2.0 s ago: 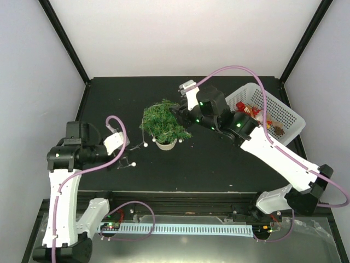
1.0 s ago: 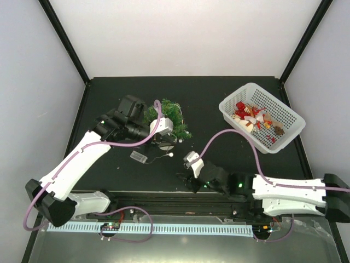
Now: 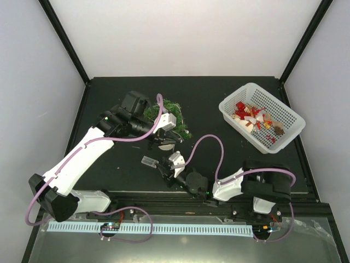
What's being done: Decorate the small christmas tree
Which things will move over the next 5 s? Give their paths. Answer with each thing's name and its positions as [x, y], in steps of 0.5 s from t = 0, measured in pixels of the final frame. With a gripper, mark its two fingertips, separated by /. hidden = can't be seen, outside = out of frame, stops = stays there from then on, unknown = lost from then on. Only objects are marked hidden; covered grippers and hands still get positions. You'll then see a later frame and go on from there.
string lights with battery box: [165, 136] [171, 136] [178, 134] [184, 125] [181, 117] [175, 116] [173, 115] [170, 115] [168, 114] stops
robot's left gripper: [180, 142]/[180, 142] [178, 142]/[178, 142] [178, 142]/[178, 142] [183, 131]/[183, 137] [180, 117]/[183, 132] [149, 97]/[161, 117] [135, 99]/[150, 116] [132, 71]/[141, 80] [150, 80]/[153, 86] [161, 82]/[161, 88] [168, 83]/[167, 85]
robot's right gripper: [156, 164]/[162, 158] [172, 158]/[172, 158] [202, 144]/[202, 144] [220, 121]/[220, 121] [223, 93]/[223, 93] [199, 82]/[199, 82] [179, 73]/[179, 73] [172, 81]/[172, 81] [165, 75]/[165, 75] [161, 76]/[161, 76] [161, 75]/[161, 75]

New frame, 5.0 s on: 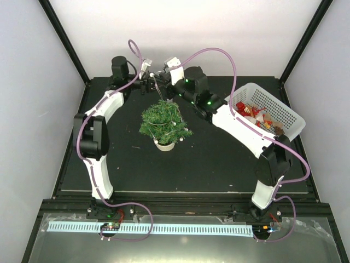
string lights with battery box: [167, 113] [167, 114] [165, 114] [163, 114] [161, 114] [160, 117] [161, 122] [161, 128] stops
robot's left gripper: [168, 84]/[168, 85] [164, 81]/[164, 81] [163, 70]/[163, 70] [158, 81]/[158, 81] [145, 73]/[145, 73] [129, 82]/[129, 82] [128, 110]/[128, 110] [139, 128]/[139, 128] [148, 139]/[148, 139] [143, 127]/[151, 140] [131, 125]/[143, 142]
robot's right gripper: [161, 75]/[161, 75] [162, 74]/[162, 74] [162, 74]/[162, 73] [163, 77]/[166, 75] [169, 83]/[179, 78] [183, 83]/[194, 79] [189, 85]/[200, 81] [194, 91]/[205, 87] [196, 94]/[207, 89] [201, 95]/[212, 91] [210, 99]/[222, 97]

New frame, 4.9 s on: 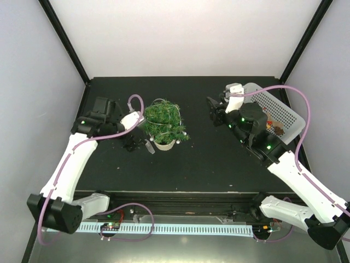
white plastic ornament basket: [262, 117] [262, 117] [262, 117] [260, 118] [256, 122] [248, 124] [241, 127] [238, 128] [237, 129] [235, 131] [233, 133]
red gift box ornament: hidden hidden hidden hidden [236, 110] hidden hidden hidden [221, 116] [219, 119] [218, 122]
white lace bow: hidden [254, 118] hidden hidden [247, 122] [242, 125] [237, 127] [234, 129] [234, 129] hidden hidden
robot's left gripper: [135, 127]/[146, 143] [115, 119]/[132, 137] [124, 113]/[139, 128] [127, 113]/[140, 128] [128, 115]/[141, 130] [127, 115]/[140, 129] stops
robot's right gripper: [208, 99]/[220, 95] [217, 109]/[229, 110] [242, 96]/[251, 100] [241, 123]/[247, 127] [242, 137]/[248, 141] [220, 135]/[225, 138] [206, 117]/[211, 120] [217, 107]/[222, 110] [234, 137]/[240, 140] [221, 148]/[227, 150] [205, 139]/[211, 141]

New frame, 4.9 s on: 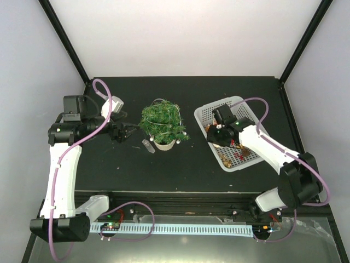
red gift box ornament: [218, 122] hidden [220, 122] [220, 120] [220, 119] [221, 119] [223, 119] [202, 107] [176, 120] [161, 122] [159, 122]
robot's right gripper: [207, 138]/[213, 141] [205, 123]/[210, 125] [215, 114]/[224, 118] [215, 111]/[227, 116] [218, 114]/[230, 117] [216, 117]/[225, 120] [221, 116]/[226, 118] [198, 107]/[206, 106] [171, 129]/[177, 125] [159, 129]/[164, 124] [157, 128]/[162, 124]

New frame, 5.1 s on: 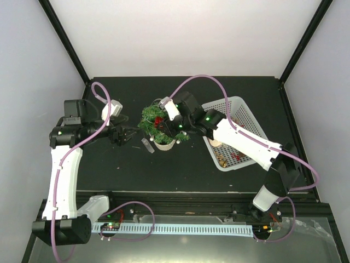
red gift box ornament: [159, 122] [160, 122] [161, 122] [161, 122] [161, 122] [161, 122] [161, 122] [161, 122] [160, 120] [155, 120] [152, 122]
white lace bow: hidden hidden hidden hidden [229, 134] hidden hidden [230, 129] [230, 130] [230, 130] [231, 125]
robot's left gripper: [128, 119]/[139, 131] [128, 119]/[139, 131] [128, 119]/[139, 131] [129, 118]/[139, 128] [129, 117]/[139, 126] [129, 117]/[139, 126] [129, 117]/[139, 126] [139, 106]/[153, 118] [149, 95]/[163, 103] [157, 101]/[161, 103] [162, 107]/[162, 107]
robot's right gripper: [158, 127]/[163, 123] [159, 127]/[167, 121] [162, 123]/[173, 115] [203, 122]/[215, 121] [220, 127]/[227, 130] [223, 134]/[230, 137] [228, 134]/[228, 134] [232, 128]/[232, 128] [232, 134]/[232, 134] [232, 134]/[232, 134] [233, 128]/[233, 128]

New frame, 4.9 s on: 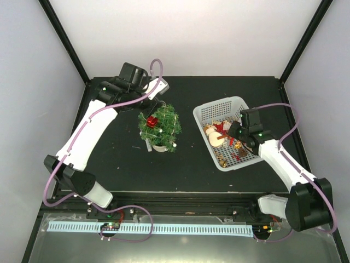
white lace bow: [231, 126] [228, 119] [201, 112] [186, 117] [172, 121] [168, 123] [166, 124] [166, 126] stops
robot's left gripper: [161, 106]/[161, 106] [164, 112]/[164, 112] [159, 104]/[163, 114] [157, 99]/[164, 117] [156, 95]/[165, 114] [154, 92]/[164, 112] [150, 88]/[161, 109] [150, 93]/[161, 114] [150, 95]/[161, 116] [150, 95]/[162, 115] [147, 93]/[160, 112]
robot's right gripper: [234, 129]/[234, 129] [228, 125]/[228, 125] [204, 120]/[204, 120] [188, 121]/[188, 121] [176, 128]/[176, 128] [170, 129]/[170, 129] [168, 132]/[168, 132] [168, 132]/[168, 132] [167, 135]/[167, 135] [167, 134]/[173, 131] [171, 134]/[180, 130]

